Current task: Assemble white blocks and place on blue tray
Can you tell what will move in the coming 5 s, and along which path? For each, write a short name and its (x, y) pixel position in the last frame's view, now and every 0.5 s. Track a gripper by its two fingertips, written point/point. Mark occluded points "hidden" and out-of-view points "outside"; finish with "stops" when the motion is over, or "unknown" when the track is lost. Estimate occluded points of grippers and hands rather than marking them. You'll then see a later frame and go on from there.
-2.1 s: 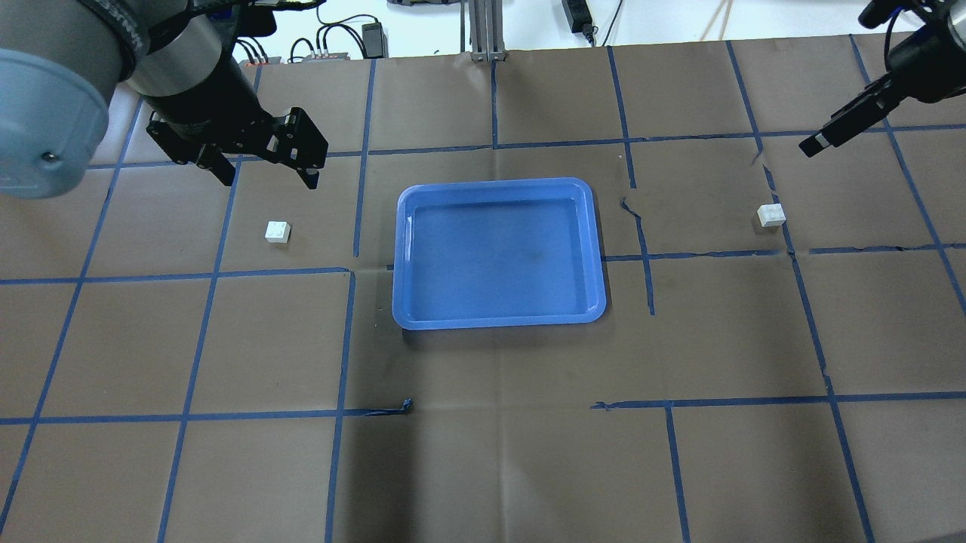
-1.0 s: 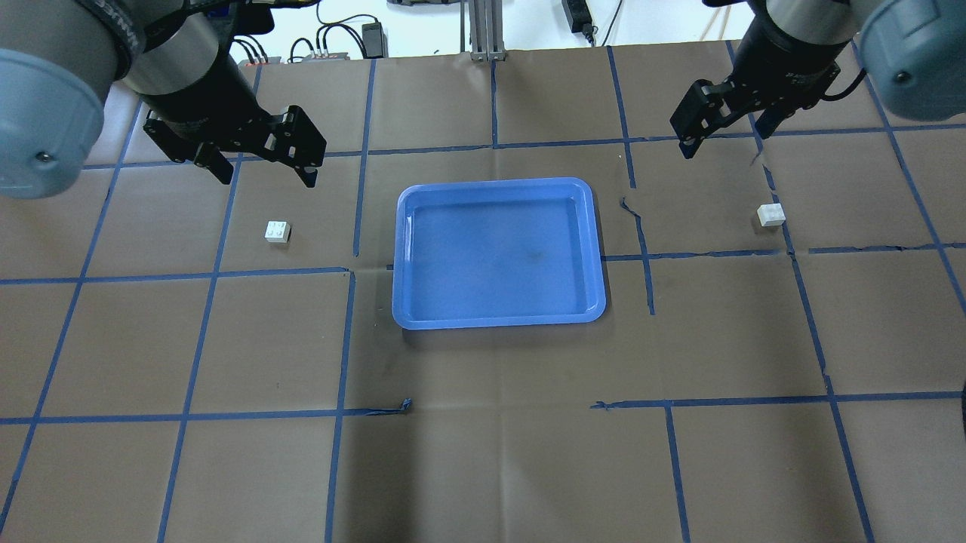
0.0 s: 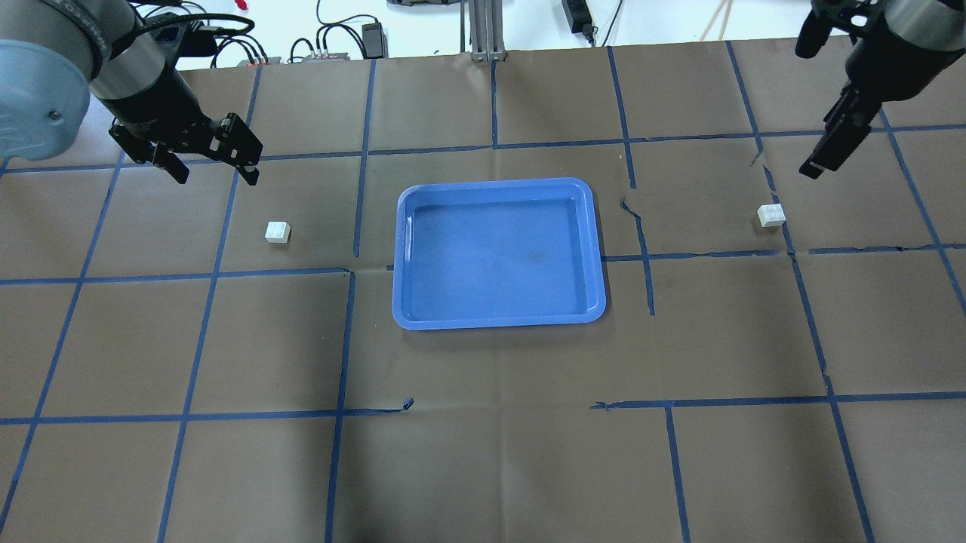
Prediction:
small white block: (278, 232) (278, 232) (278, 232) (278, 232) (278, 232) (300, 221) (329, 212) (382, 234) (436, 257) (474, 272) (478, 273)
small white block: (771, 216) (771, 216) (771, 216) (771, 216) (771, 216) (769, 214) (766, 210) (755, 198) (745, 186) (721, 186) (677, 207)
robot's left gripper: (192, 177)/(255, 179) (212, 198)/(264, 202) (237, 225)/(284, 229) (248, 235)/(290, 239) (262, 239)/(281, 240) (260, 228)/(277, 230) (320, 214)/(334, 223) (425, 238)/(432, 254) (457, 261)/(462, 277) (459, 265)/(463, 282) (463, 266)/(468, 282)
robot's right gripper: (806, 172)/(829, 125) (846, 188)/(835, 138) (823, 219)/(802, 172) (788, 228)/(773, 182) (776, 229)/(763, 184) (775, 225)/(764, 182) (770, 218)/(763, 191) (773, 206)/(769, 188) (769, 186)/(765, 168) (720, 196)/(717, 178) (678, 216)/(676, 198)

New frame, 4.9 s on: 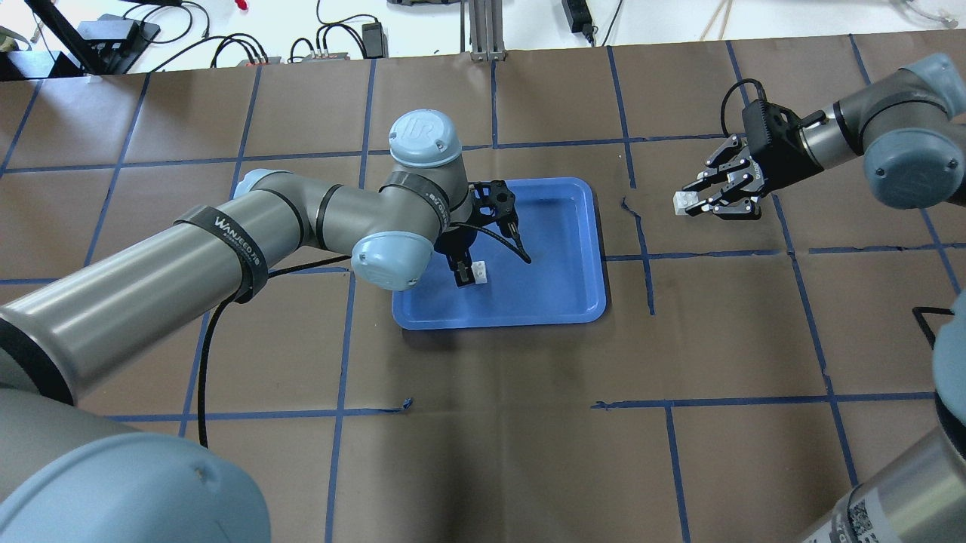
small white block: (685, 202) (655, 220) (638, 220) (599, 216) (550, 223) (506, 243) (494, 254) (497, 248) (503, 255) (506, 267) (505, 271)
robot's left gripper: (462, 266)/(466, 282) (466, 265)/(472, 284) (463, 248)/(475, 282) (439, 235)/(452, 274) (389, 221)/(410, 266) (291, 209)/(344, 249) (255, 193)/(334, 194) (250, 189)/(330, 178) stops
robot's right gripper: (689, 211)/(686, 193) (657, 227)/(656, 209) (641, 231)/(641, 213) (603, 225)/(605, 207) (543, 227)/(547, 209) (502, 251)/(505, 232) (494, 264)/(496, 245) (497, 257)/(499, 238) (503, 265)/(505, 246) (506, 277)/(508, 259) (506, 279)/(508, 261)

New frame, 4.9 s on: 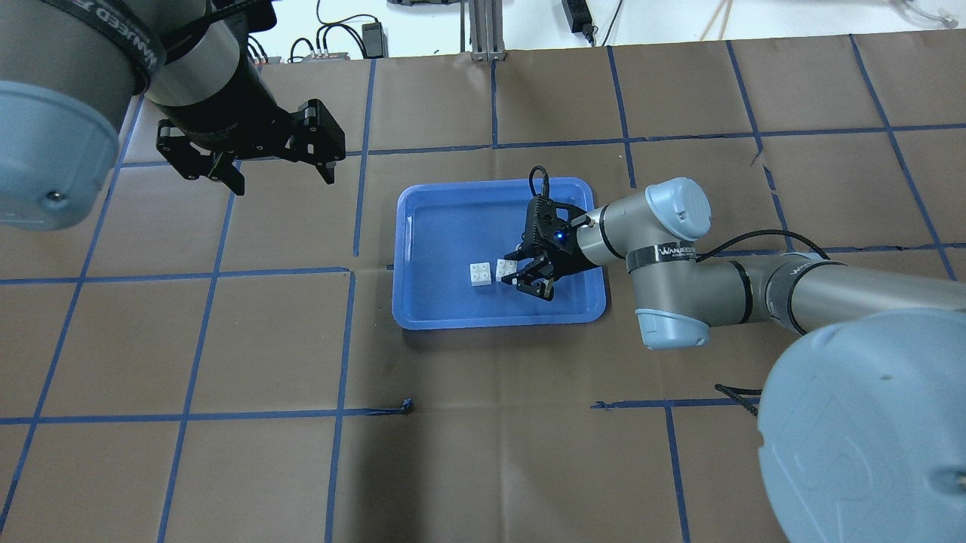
robot's right gripper: (506, 279)/(508, 261) (504, 282)/(507, 264) (503, 282)/(505, 263) (500, 281)/(502, 263) (498, 283)/(500, 265) (498, 284)/(500, 265) (498, 283)/(500, 264) (498, 287)/(501, 258) (503, 280)/(508, 233) (550, 265)/(563, 218) (635, 215)/(678, 184)

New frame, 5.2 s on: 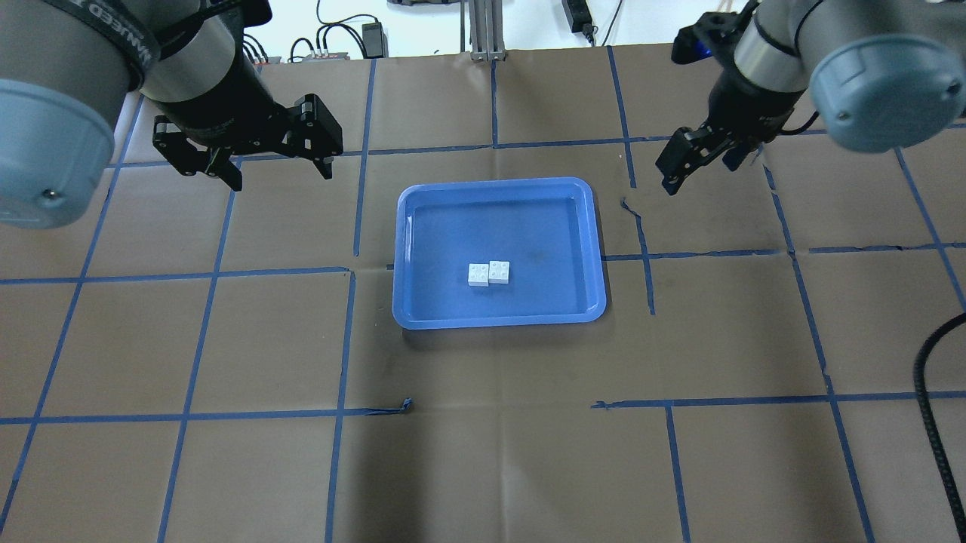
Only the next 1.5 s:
robot's right gripper: (667, 188)/(724, 168) (688, 135)/(769, 135) (679, 137)/(763, 143) (701, 131)/(786, 139)

